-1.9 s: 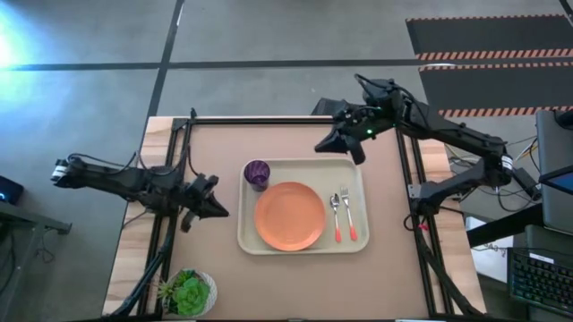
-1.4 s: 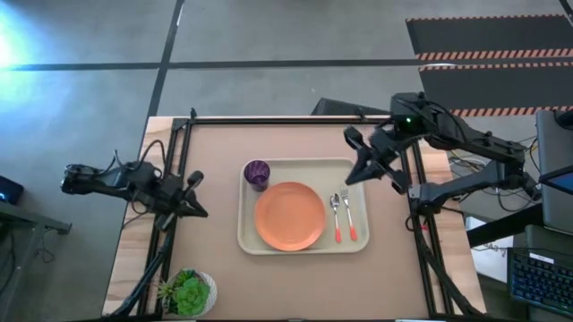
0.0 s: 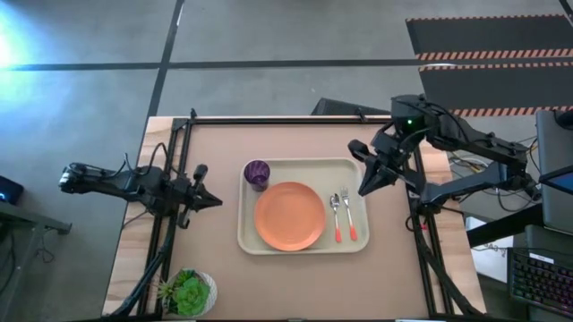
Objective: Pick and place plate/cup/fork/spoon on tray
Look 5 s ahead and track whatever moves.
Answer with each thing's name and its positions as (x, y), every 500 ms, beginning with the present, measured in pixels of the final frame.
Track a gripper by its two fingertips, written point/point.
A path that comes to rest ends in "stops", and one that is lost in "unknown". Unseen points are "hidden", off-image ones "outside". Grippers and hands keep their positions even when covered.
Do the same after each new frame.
robot's left gripper: (222, 204)/(222, 204) (224, 205)/(224, 205) (224, 208)/(224, 208) (224, 209)/(224, 209) (225, 207)/(225, 207) (226, 206)/(226, 206) (228, 196)/(228, 196) (229, 207)/(229, 207) (229, 207)/(229, 207) (230, 205)/(230, 205) (232, 192)/(232, 192)
robot's right gripper: (363, 193)/(363, 192) (356, 190)/(355, 190) (367, 191)/(367, 191) (367, 194)/(367, 194) (357, 187)/(357, 187) (359, 187)/(359, 186) (356, 184)/(356, 184) (361, 194)/(361, 193) (365, 192)/(365, 191) stops

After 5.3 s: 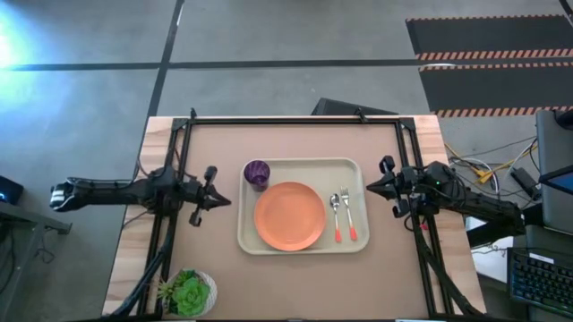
robot's left gripper: (231, 203)/(231, 203) (233, 198)/(233, 198) (229, 201)/(229, 201) (224, 193)/(224, 193) (225, 197)/(225, 197) (228, 190)/(228, 190) stops
robot's right gripper: (366, 188)/(366, 188) (366, 187)/(366, 187) (367, 186)/(367, 186) (367, 186)/(367, 186) (367, 186)/(367, 186) (364, 185)/(364, 185) (364, 185)/(364, 185) (366, 197)/(366, 197) (365, 207)/(365, 207) stops

